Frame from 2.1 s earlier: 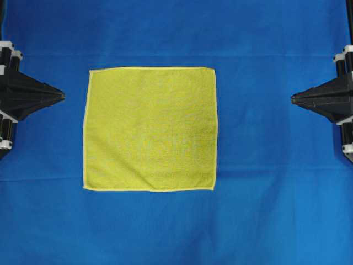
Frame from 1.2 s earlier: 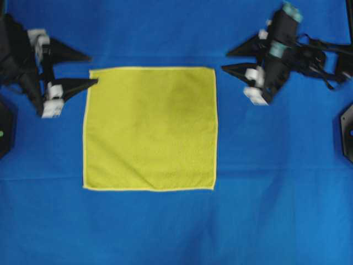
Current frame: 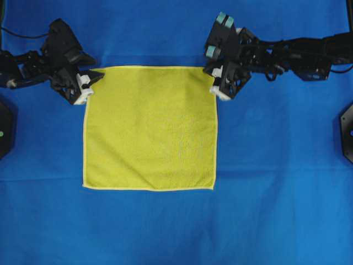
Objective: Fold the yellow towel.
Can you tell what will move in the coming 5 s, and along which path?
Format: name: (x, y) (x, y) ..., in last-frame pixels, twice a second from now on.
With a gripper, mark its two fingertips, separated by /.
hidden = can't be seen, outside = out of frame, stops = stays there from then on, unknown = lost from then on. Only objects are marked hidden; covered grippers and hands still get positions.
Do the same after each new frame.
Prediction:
yellow towel: (150, 129) (149, 128) (149, 126) (149, 133) (149, 150) (148, 157) stops
robot's left gripper: (94, 61)/(104, 78) (99, 68)/(101, 71) (97, 63)/(99, 67) (95, 93)/(96, 97) (92, 163)/(92, 168) (94, 185)/(93, 190) (95, 182)/(93, 195) (94, 176)/(89, 208) (102, 131)/(103, 162) (93, 118)/(98, 145) (89, 116)/(95, 140)
robot's right gripper: (203, 76)/(210, 58) (203, 74)/(207, 65) (205, 65)/(209, 56) (205, 90)/(207, 80) (208, 143)/(209, 133) (209, 161)/(210, 150) (208, 177)/(210, 150) (210, 193)/(209, 160) (203, 143)/(209, 113) stops

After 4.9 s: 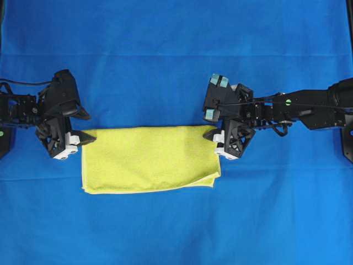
yellow towel: (149, 160) (150, 157) (154, 154) (168, 134) (181, 115) (195, 99) (207, 99) (219, 99) (252, 103) (234, 110) (211, 112)
robot's left gripper: (89, 115)/(95, 141) (89, 129)/(89, 133) (92, 126)/(92, 130) (87, 115)/(87, 120) (97, 125)/(97, 130) (155, 158)/(154, 163) (201, 167)/(200, 172) (217, 170)/(216, 175) (269, 180)/(268, 186) (226, 175)/(226, 180) (186, 176)/(185, 180)
robot's right gripper: (204, 142)/(210, 115) (206, 134)/(208, 125) (209, 128)/(212, 119) (214, 116)/(217, 105) (216, 96)/(220, 86) (220, 41)/(226, 32) (206, 21)/(212, 12) (215, 24)/(221, 15) (253, 32)/(260, 23) (220, 41)/(226, 32) (190, 44)/(195, 35)

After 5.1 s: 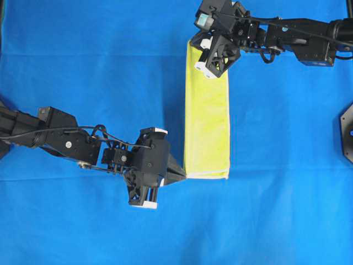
yellow towel: (207, 112) (203, 112) (198, 113) (197, 113) (197, 113) (197, 113) (197, 113) (197, 112) (197, 109) (195, 105) (194, 95)
robot's left gripper: (186, 176)/(185, 181) (185, 173)/(183, 185) (174, 153)/(169, 187) (139, 124)/(135, 161) (112, 81)/(113, 118) (116, 73)/(119, 109) (150, 46)/(160, 75) (167, 40)/(180, 64) (176, 51)/(178, 55) (175, 44)/(177, 48) (176, 31)/(178, 36)
robot's right gripper: (190, 44)/(195, 35) (186, 51)/(196, 31) (185, 55)/(200, 27) (219, 64)/(232, 32) (257, 78)/(267, 44) (249, 73)/(260, 40) (220, 63)/(235, 36) (215, 65)/(231, 41) (219, 58)/(223, 50) (219, 53)/(224, 46) (222, 40)/(227, 32)

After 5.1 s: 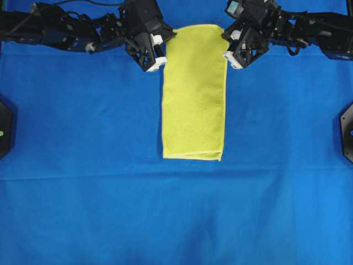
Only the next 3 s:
yellow towel: (194, 93) (193, 113) (193, 124) (193, 126) stops
robot's left gripper: (175, 30)/(177, 34) (170, 79)/(171, 84) (170, 135)/(170, 140) (170, 146)/(170, 152) (173, 138)/(171, 161) (159, 142)/(155, 167) (103, 115)/(98, 144)
robot's right gripper: (222, 39)/(228, 31) (220, 76)/(225, 67) (220, 126)/(223, 116) (217, 136)/(219, 126) (215, 154)/(221, 121) (226, 158)/(228, 122) (269, 120)/(271, 79)

